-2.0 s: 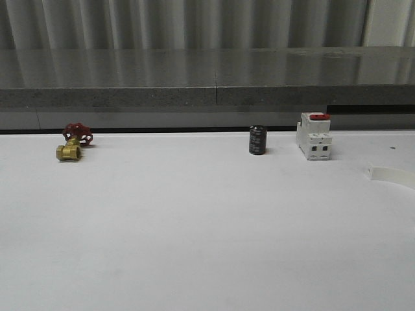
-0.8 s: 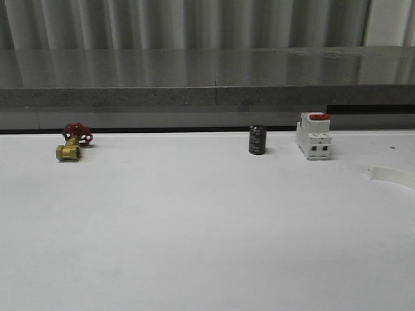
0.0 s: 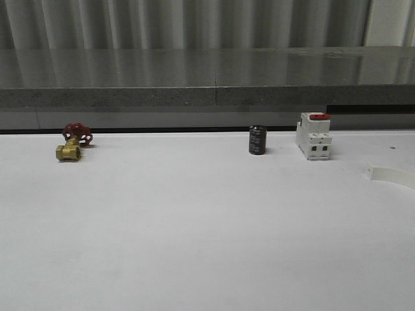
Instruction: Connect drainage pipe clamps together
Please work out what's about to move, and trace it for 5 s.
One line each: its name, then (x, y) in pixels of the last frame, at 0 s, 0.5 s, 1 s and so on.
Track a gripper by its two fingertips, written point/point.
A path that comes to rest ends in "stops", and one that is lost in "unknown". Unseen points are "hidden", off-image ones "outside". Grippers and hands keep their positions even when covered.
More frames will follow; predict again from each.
white half-ring pipe clamp: hidden hidden hidden hidden hidden hidden hidden hidden (25, 121) (121, 142) (154, 180)
robot's left gripper: outside outside outside outside outside outside outside outside outside (97, 149)/(108, 148) (130, 190)/(140, 190)

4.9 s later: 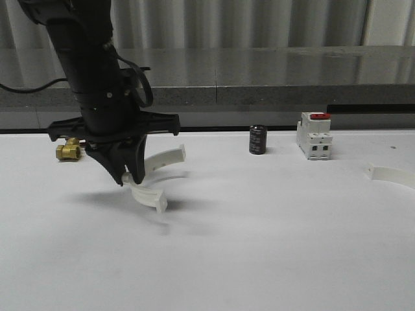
white half-ring pipe clamp: (154, 178) (153, 185) (153, 193) (152, 198) stops
robot's left gripper: (128, 183)/(139, 183) (129, 194)/(141, 194) (110, 199)/(153, 198) (105, 114)/(151, 111) outside outside outside outside outside stops

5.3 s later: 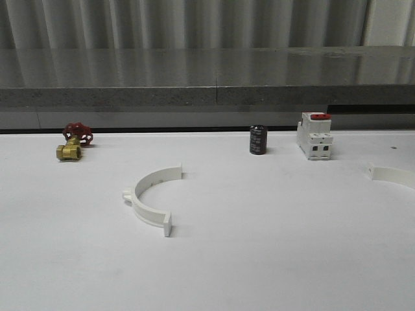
white half-ring pipe clamp: (409, 194) (409, 194) (409, 193) (410, 193) (379, 181) (304, 161) (245, 169) (221, 183) (210, 183) (205, 187) (202, 192)
robot's right gripper: outside outside outside outside outside (317, 154)/(334, 155) (252, 166)/(266, 166) (234, 181)/(248, 181) (225, 184)/(239, 186) (221, 188)/(236, 189) (221, 190)/(235, 192)

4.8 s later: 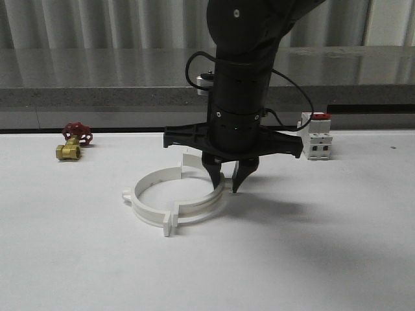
white half-ring pipe clamp: (202, 189) (201, 196) stops
robot's right gripper: (221, 188)/(235, 189) (220, 196)/(234, 198) (212, 195)/(237, 199) (205, 193)/(241, 198) (213, 110)/(251, 112) (382, 18)/outside outside outside outside outside outside

